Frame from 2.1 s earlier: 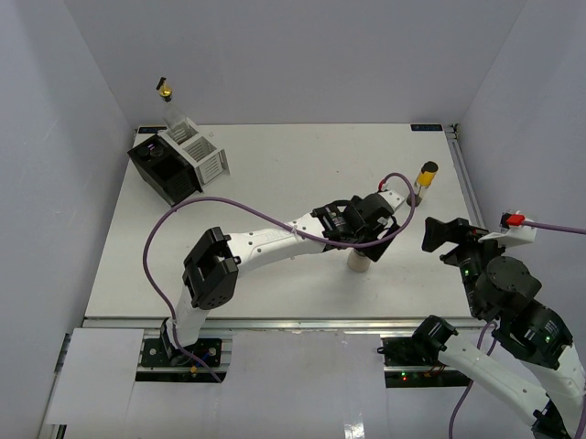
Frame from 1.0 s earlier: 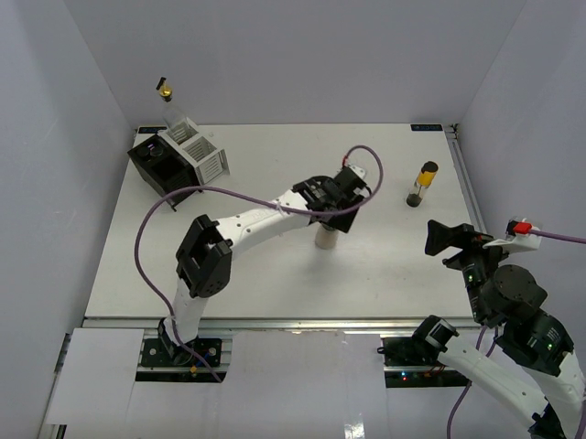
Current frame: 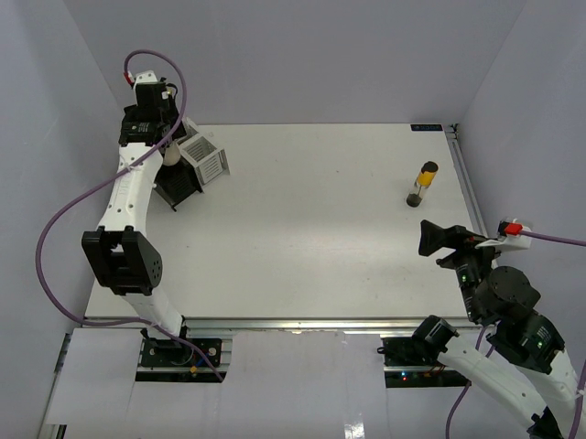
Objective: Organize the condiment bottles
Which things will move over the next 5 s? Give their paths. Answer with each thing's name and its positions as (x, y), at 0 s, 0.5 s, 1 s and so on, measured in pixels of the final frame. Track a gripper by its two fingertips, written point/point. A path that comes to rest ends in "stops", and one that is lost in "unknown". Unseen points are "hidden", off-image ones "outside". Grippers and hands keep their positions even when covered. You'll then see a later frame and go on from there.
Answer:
clear-lidded jar of beige seasoning: (166, 149) (162, 158) (167, 168) (170, 171) stops
robot's left gripper: (151, 136)/(174, 129) (144, 148)/(166, 140) (152, 163)/(173, 154) (154, 166)/(175, 158) (153, 170)/(178, 160) (149, 148)/(177, 137) (238, 204)/(264, 204) (242, 215)/(267, 217) (237, 213)/(263, 216) stops
robot's right gripper: (425, 220)/(458, 227) (425, 222)/(458, 228) (427, 221)/(459, 228) (428, 221)/(461, 228) (431, 221)/(464, 228) (420, 210)/(457, 216) (416, 173)/(453, 181) (434, 171)/(468, 182) (422, 166)/(454, 174) (419, 167)/(447, 173) (424, 169)/(440, 172)

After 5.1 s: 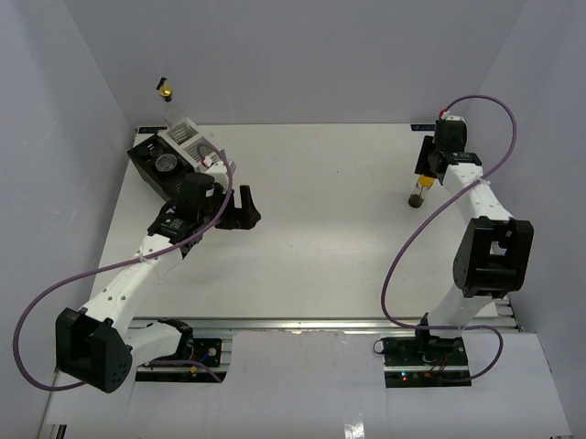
yellow-banded bottle with black cap: (424, 185) (342, 171) (267, 186) (260, 193) (257, 193) (257, 193) (257, 193) (257, 193) (257, 193) (257, 192) (255, 183)
robot's left gripper: (234, 214)/(260, 216) (209, 205)/(238, 203) (188, 199)/(219, 194) (188, 199)/(218, 194) (190, 200)/(219, 194) (199, 199)/(228, 195) (228, 177)/(255, 176) (249, 186)/(276, 186) (244, 189)/(271, 190) (250, 185)/(263, 186) (250, 182)/(265, 182)
robot's right gripper: (423, 169)/(438, 172) (339, 156)/(353, 154) (262, 172)/(275, 167) (253, 182)/(266, 176) (246, 188)/(265, 179) (256, 192)/(283, 178) (308, 223)/(337, 206) (324, 227)/(355, 210) (328, 229)/(359, 212) stops

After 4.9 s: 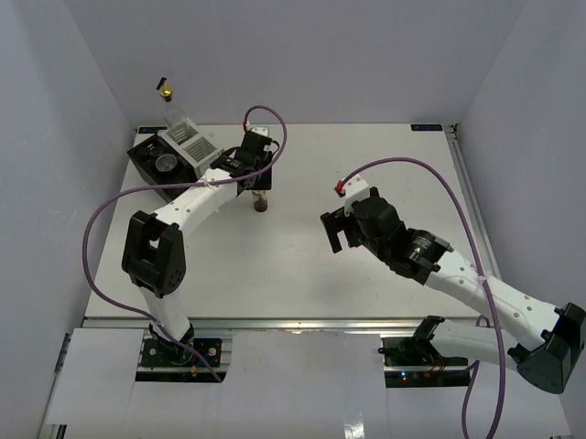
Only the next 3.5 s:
yellow-banded bottle with black cap: (258, 190) (243, 153) (190, 131) (197, 146) (201, 152) stops
robot's left gripper: (251, 182)/(265, 183) (235, 145)/(250, 145) (178, 119)/(193, 115) (186, 138)/(201, 135) (191, 147)/(206, 145) (182, 140)/(211, 135) (216, 163)/(243, 161) (243, 202)/(265, 207)
robot's right gripper: (329, 229)/(359, 212) (329, 230)/(359, 213) (329, 229)/(360, 212) (329, 229)/(359, 212) (329, 229)/(359, 211) (329, 229)/(360, 211) (333, 220)/(364, 209) (342, 212)/(373, 207)

